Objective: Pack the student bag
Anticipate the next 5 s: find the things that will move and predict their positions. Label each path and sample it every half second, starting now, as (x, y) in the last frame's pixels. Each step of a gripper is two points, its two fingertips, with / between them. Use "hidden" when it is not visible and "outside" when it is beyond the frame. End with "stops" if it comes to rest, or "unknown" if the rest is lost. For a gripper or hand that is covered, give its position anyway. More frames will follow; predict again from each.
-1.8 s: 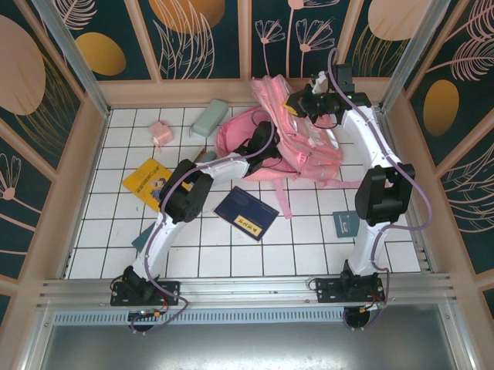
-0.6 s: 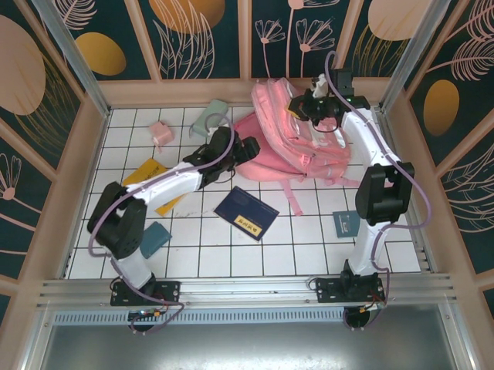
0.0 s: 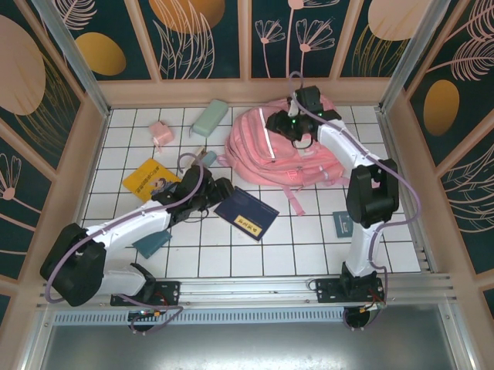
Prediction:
navy blue book with yellow label: (246, 213) (248, 212) (248, 210) (245, 210) (244, 210) (243, 209) (241, 208) (239, 201) (240, 173) (244, 146) (241, 146)
robot's left gripper: (214, 195)/(229, 187) (219, 218)/(227, 212) (224, 213)/(228, 211) (217, 206)/(223, 204) (223, 219)/(227, 218) (223, 216)/(225, 216) (224, 215)/(226, 214) (207, 215)/(215, 211) (208, 191)/(223, 179) (225, 178)/(234, 164) (227, 159)/(229, 151)
robot's right gripper: (268, 126)/(277, 131) (259, 186)/(271, 187) (259, 203)/(270, 203) (253, 211)/(264, 211) (254, 210)/(265, 211) (254, 209)/(261, 212) (247, 206)/(252, 208) (250, 210)/(252, 211) (245, 181)/(246, 182) (253, 156)/(254, 157) (254, 156)/(254, 157)

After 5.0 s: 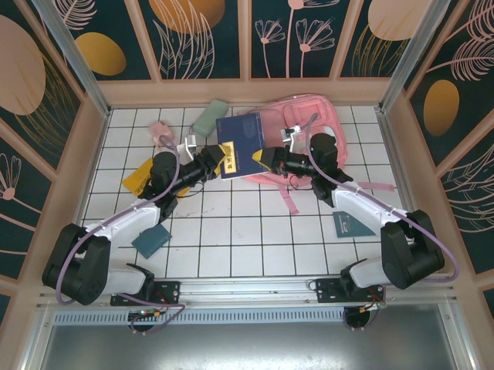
navy blue book with yellow label: (241, 146) (242, 144) (225, 146) (213, 148) (212, 152) (214, 153) (220, 153) hidden hidden hidden hidden
robot's left gripper: (227, 159)/(229, 150) (227, 151)/(227, 151) (213, 153)/(213, 152) (200, 155)/(201, 154) (200, 156)/(201, 155) (200, 158)/(200, 157) (214, 154)/(214, 153) (254, 139)/(254, 138) (274, 145)/(278, 141) (256, 143)/(271, 133) (199, 151)/(216, 139)
robot's right gripper: (254, 156)/(254, 157) (256, 156)/(257, 158) (256, 147)/(264, 152) (248, 138)/(258, 138) (248, 141)/(258, 140) (253, 136)/(254, 136) (268, 111)/(268, 111) (268, 110)/(268, 111) (270, 109)/(271, 109) (271, 111)/(272, 112) (267, 119)/(267, 119)

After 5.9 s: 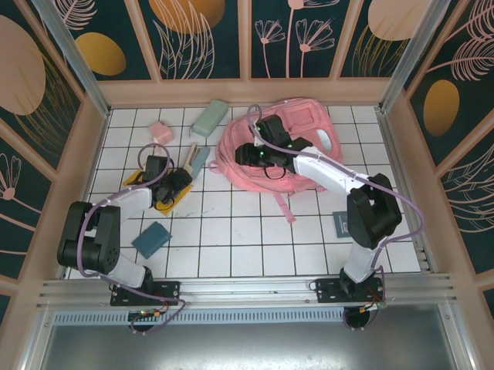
yellow illustrated book: (157, 187) (189, 202) (193, 203) (193, 203) (198, 202) (203, 201) (203, 200) (201, 200) (212, 173) (222, 146) (225, 140)
robot's left gripper: (172, 192)/(187, 180) (209, 204)/(221, 191) (195, 204)/(206, 192) (183, 216)/(191, 208) (188, 207)/(197, 199) (183, 217)/(193, 208) (189, 217)/(194, 212) (188, 215)/(193, 211) (185, 216)/(192, 210) (192, 181)/(205, 166) (212, 157)/(220, 143)
robot's right gripper: (238, 157)/(248, 158) (242, 162)/(252, 163) (220, 180)/(226, 179) (219, 196)/(220, 195) (228, 214)/(230, 213) (221, 194)/(228, 192) (219, 196)/(227, 195) (216, 193)/(221, 193) (215, 201)/(216, 201) (232, 159)/(234, 159) (238, 144)/(239, 145)

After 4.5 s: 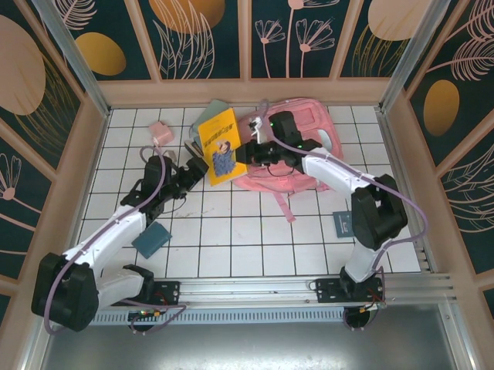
yellow illustrated book: (222, 146) (225, 140) (227, 133) (225, 129) (204, 137) (194, 142) (201, 144) (219, 147) (248, 144) hidden hidden
robot's left gripper: (192, 180)/(206, 166) (213, 156)/(220, 142) (213, 137)/(213, 132) (211, 136)/(211, 135) (185, 142)/(186, 140) (181, 148)/(182, 146) (182, 149)/(184, 147) (197, 150)/(198, 148) (240, 140)/(241, 138) (268, 146)/(271, 143) (261, 155)/(268, 152)
robot's right gripper: (232, 158)/(234, 159) (238, 144)/(239, 145) (241, 139)/(242, 140) (242, 137)/(246, 141) (247, 137)/(257, 138) (242, 148)/(251, 146) (247, 142)/(247, 142) (268, 111)/(269, 111) stops

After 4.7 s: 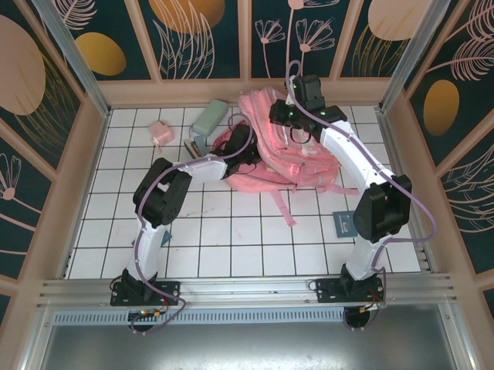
robot's left gripper: (266, 150)/(273, 144) (267, 153)/(269, 152) (275, 157)/(280, 154) (270, 154)/(272, 153) (271, 164)/(272, 164) (283, 165)/(284, 164) (253, 165)/(261, 161) (218, 160)/(227, 155) (193, 151)/(205, 146) (185, 123)/(203, 117) (188, 115)/(210, 112)
robot's right gripper: (272, 112)/(273, 113) (272, 112)/(272, 112) (272, 113)/(273, 113) (271, 116)/(272, 116) (272, 118)/(272, 118) (273, 118)/(273, 118) (272, 120)/(272, 120) (267, 132)/(267, 132) stops

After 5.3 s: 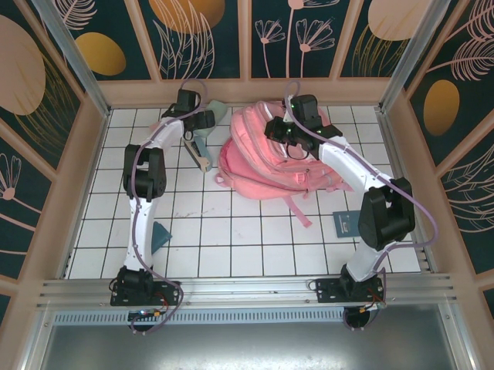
mint green pencil case: (209, 119) (205, 143) (205, 144) (206, 145) (203, 143) (208, 144) (225, 151) (241, 156) (254, 160) hidden hidden
blue and beige stapler: (199, 153) (191, 170) stops
robot's left gripper: (187, 123)/(207, 120) (183, 152)/(203, 145) (182, 150)/(205, 147) (187, 152)/(211, 155) (190, 153)/(207, 155) (190, 136)/(206, 134) (229, 160)/(243, 154) (249, 174)/(262, 165) (257, 169)/(273, 156) (248, 166)/(268, 152) (214, 174)/(237, 162)
robot's right gripper: (266, 130)/(266, 130) (263, 135)/(263, 135) (261, 139)/(261, 139) (262, 138)/(262, 138) (262, 138)/(262, 138) (265, 135)/(265, 135) (272, 126)/(272, 126) (274, 124)/(274, 124) (274, 124)/(274, 124) (275, 124)/(275, 124) (286, 125)/(299, 131)

